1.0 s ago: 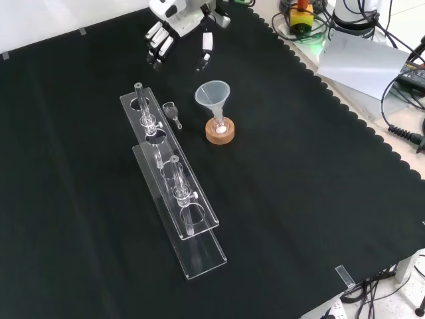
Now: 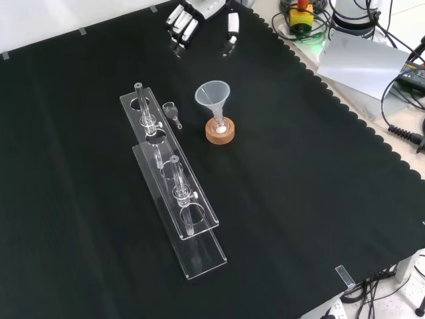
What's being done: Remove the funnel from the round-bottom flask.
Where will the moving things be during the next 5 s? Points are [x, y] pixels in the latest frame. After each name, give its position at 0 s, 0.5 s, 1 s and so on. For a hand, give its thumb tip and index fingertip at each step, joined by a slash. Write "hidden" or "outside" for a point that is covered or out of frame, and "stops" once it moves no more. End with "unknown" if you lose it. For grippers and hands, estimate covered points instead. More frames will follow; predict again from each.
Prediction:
translucent plastic funnel: [214, 99] [214, 99] [214, 99] [214, 99] [214, 99] [214, 99] [214, 99] [217, 97] [218, 91] [218, 79] [218, 67]
white five-fingered robot hand: [224, 55]/[179, 56] [235, 65]/[186, 71] [237, 76]/[186, 88] [240, 86]/[189, 102] [242, 91]/[191, 110] [241, 93]/[191, 113] [237, 94]/[193, 116] [239, 93]/[195, 113] [241, 88]/[197, 105] [241, 78]/[196, 93] [241, 68]/[195, 82]

